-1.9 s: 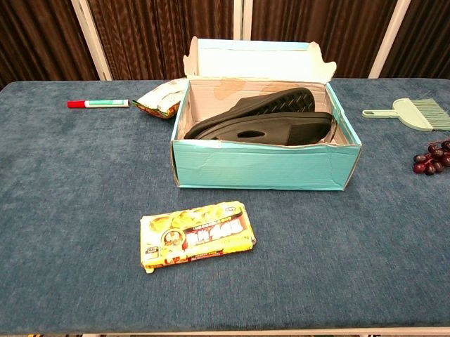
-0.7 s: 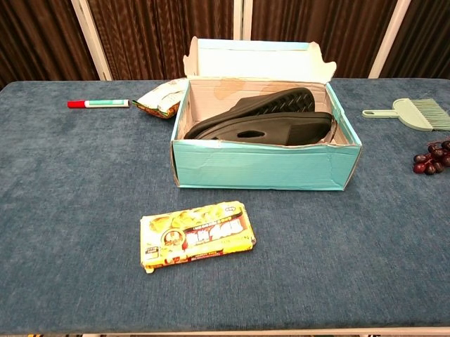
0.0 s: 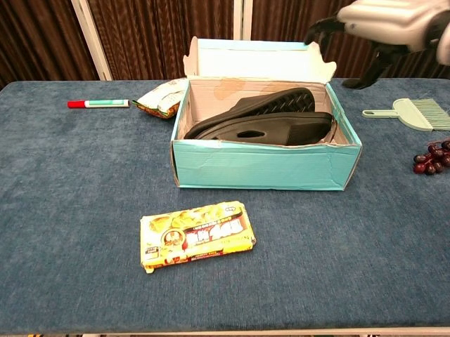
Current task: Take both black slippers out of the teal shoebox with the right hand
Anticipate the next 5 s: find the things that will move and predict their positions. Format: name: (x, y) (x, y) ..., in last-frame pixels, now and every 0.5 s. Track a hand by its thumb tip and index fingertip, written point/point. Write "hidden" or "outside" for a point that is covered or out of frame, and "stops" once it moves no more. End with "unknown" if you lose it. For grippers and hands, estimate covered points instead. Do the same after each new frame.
black slipper: (252, 116) (252, 116) (252, 116) (252, 116) (252, 116) (252, 114) (247, 104) (239, 79) (199, 40) (131, 29) (88, 58)
black slipper: (263, 134) (263, 134) (263, 134) (264, 135) (264, 136) (263, 136) (257, 134) (250, 132) stops
teal shoebox: (263, 122) (263, 122) (263, 122) (263, 122) (263, 123) (263, 123) (258, 122) (253, 121) stops
right robot hand: (344, 84)/(307, 43) (313, 96)/(277, 60) (297, 108)/(263, 76) (290, 112)/(257, 84) (286, 110)/(260, 92) (283, 106)/(263, 95) (278, 94)/(261, 82) (276, 67)/(259, 51) (246, 27)/(228, 15) (184, 14)/(162, 0) (137, 42)/(114, 24)

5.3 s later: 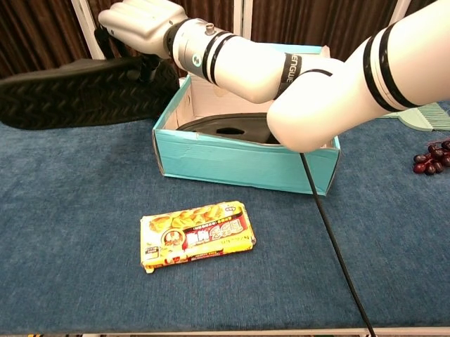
black slipper: (89, 93) (111, 133) (86, 116) (93, 117) stops
black slipper: (250, 132) (248, 132) (248, 132) (248, 132) (248, 132) (248, 132) (248, 132) (244, 125) (241, 71) (315, 36) (403, 71)
right robot hand: (131, 74)/(110, 60) (148, 81)/(122, 50) (178, 58)/(148, 28) (256, 79)/(227, 53) (296, 118)/(267, 93) (297, 141)/(265, 109) (282, 144)/(256, 115) (273, 128)/(253, 107) (278, 73)/(260, 48) (354, 36)/(337, 7) outside

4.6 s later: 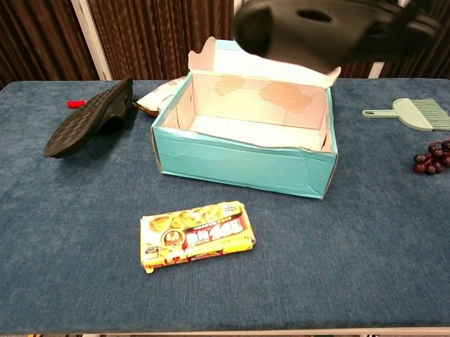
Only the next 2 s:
black slipper: (333, 31) (416, 79) (430, 107) (429, 152) (429, 150)
right robot hand: (373, 29)/(356, 0) outside outside (436, 91)/(442, 64) outside

